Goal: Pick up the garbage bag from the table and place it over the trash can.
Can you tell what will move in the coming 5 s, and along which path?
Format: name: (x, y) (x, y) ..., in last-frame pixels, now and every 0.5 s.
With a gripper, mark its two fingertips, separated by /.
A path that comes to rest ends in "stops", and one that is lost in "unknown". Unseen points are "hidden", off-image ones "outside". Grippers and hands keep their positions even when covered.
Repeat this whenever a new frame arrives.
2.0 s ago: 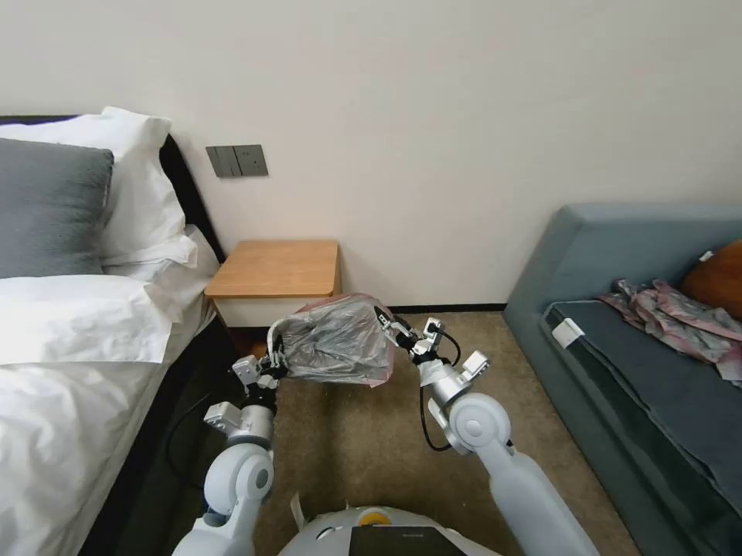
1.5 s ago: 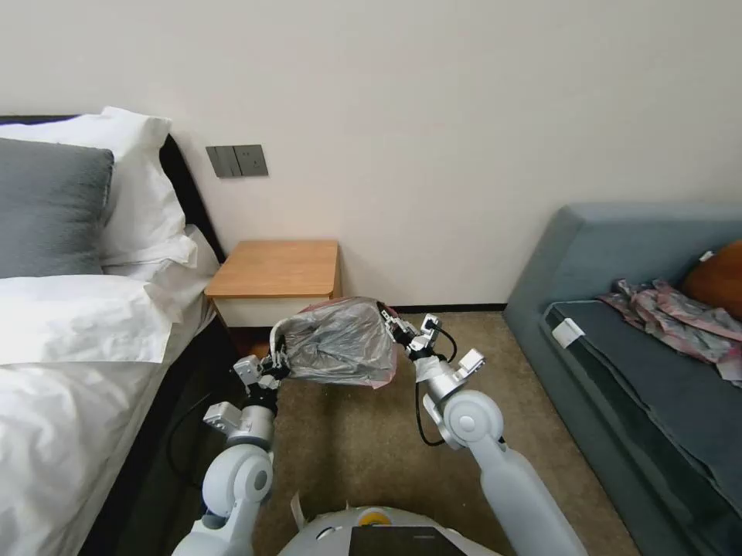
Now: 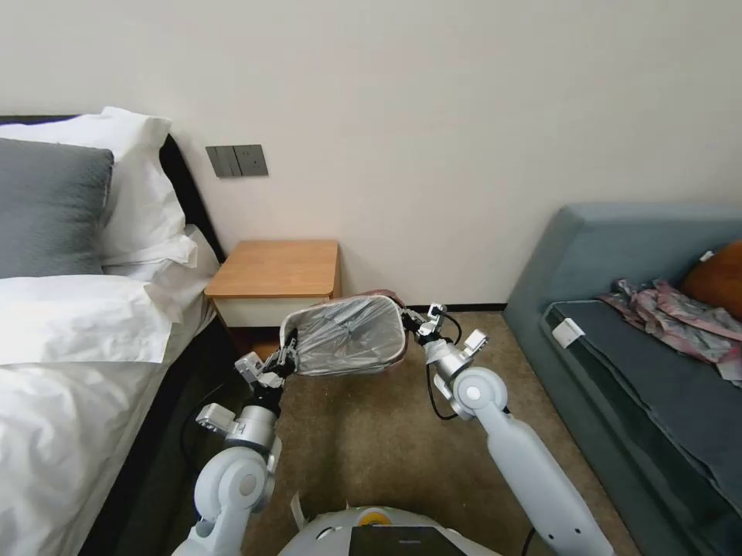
gray garbage bag with red drawstring: (345, 335) (345, 336) (345, 335) (344, 332) (343, 334) (346, 349) (342, 357) (343, 360) (350, 356) stops
pale green trash can: (342, 338) (342, 337) (341, 336) (338, 335) (337, 337) (340, 352) (339, 360) (340, 363) (345, 361) stops
robot's left gripper: (293, 330)/(294, 329) (291, 330)/(293, 329) (291, 331)/(293, 330) (288, 331)/(290, 330) (286, 331)/(287, 330) (292, 338)/(294, 337) (290, 343)/(292, 342) (290, 344)/(292, 344) (296, 344)/(298, 344) stops
robot's right gripper: (390, 298)/(389, 298) (391, 305)/(391, 305) (394, 308)/(390, 307) (411, 319)/(394, 316) (436, 321)/(414, 319) (399, 290)/(371, 306) (326, 340)/(320, 359) (320, 359)/(320, 359) (327, 355)/(327, 355) (326, 356)/(326, 356) (336, 354)/(336, 355)

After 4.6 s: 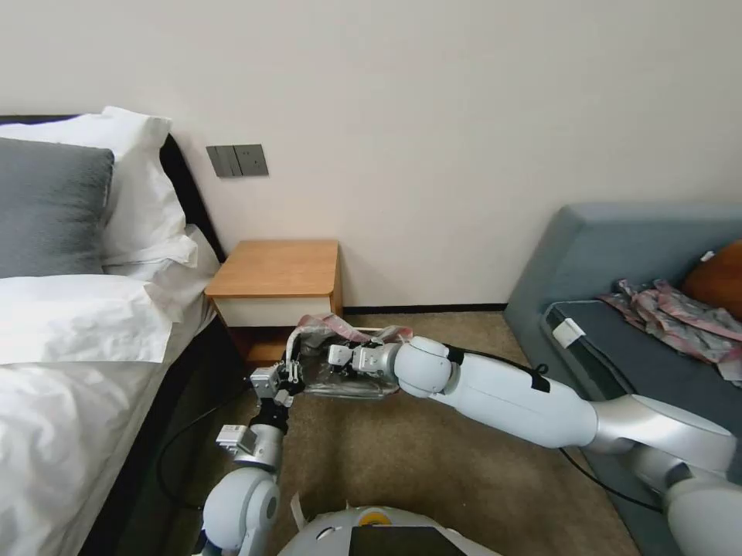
gray garbage bag with red drawstring: (348, 356) (349, 356) (350, 357) (350, 358) (348, 362) (347, 368) (346, 374) (352, 386) (364, 400) stops
pale green trash can: (345, 363) (346, 363) (347, 363) (347, 365) (346, 368) (344, 375) (343, 381) (348, 393) (361, 408) stops
robot's left gripper: (296, 341)/(298, 341) (296, 340)/(298, 340) (299, 342)/(302, 342) (298, 344)/(301, 344) (296, 347)/(298, 346) (292, 351)/(294, 351) (287, 365)/(289, 365) (301, 385)/(303, 384) (318, 394)/(320, 393) (319, 398)/(328, 396) (303, 397)/(331, 390)
robot's right gripper: (327, 356)/(327, 356) (338, 355)/(338, 355) (340, 353)/(340, 353) (342, 351)/(342, 353) (346, 345)/(342, 369) (365, 327)/(346, 369) (391, 300)/(356, 329) (439, 305)/(398, 323) (477, 323)/(432, 333) stops

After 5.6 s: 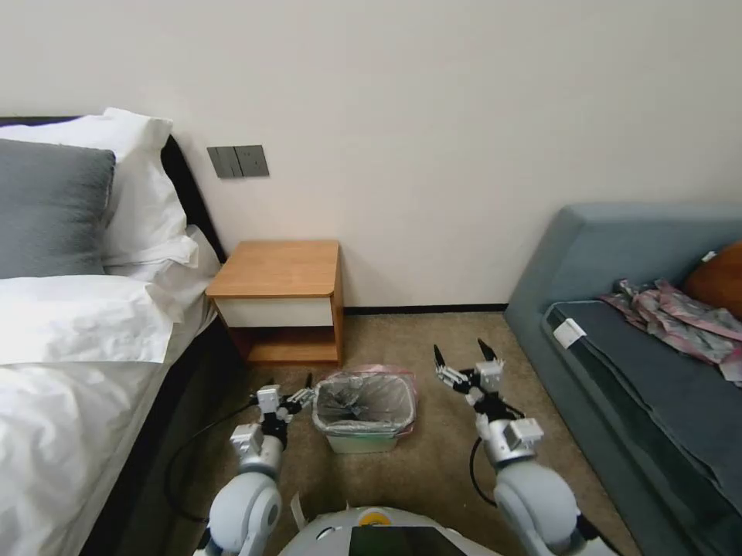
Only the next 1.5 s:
robot's left gripper: (275, 380)/(312, 374) (247, 369)/(293, 366) (245, 379)/(293, 377) (241, 383)/(290, 380)
robot's right gripper: (477, 340)/(435, 346) (494, 372)/(450, 374) (508, 377)/(461, 377) (509, 376)/(462, 376)

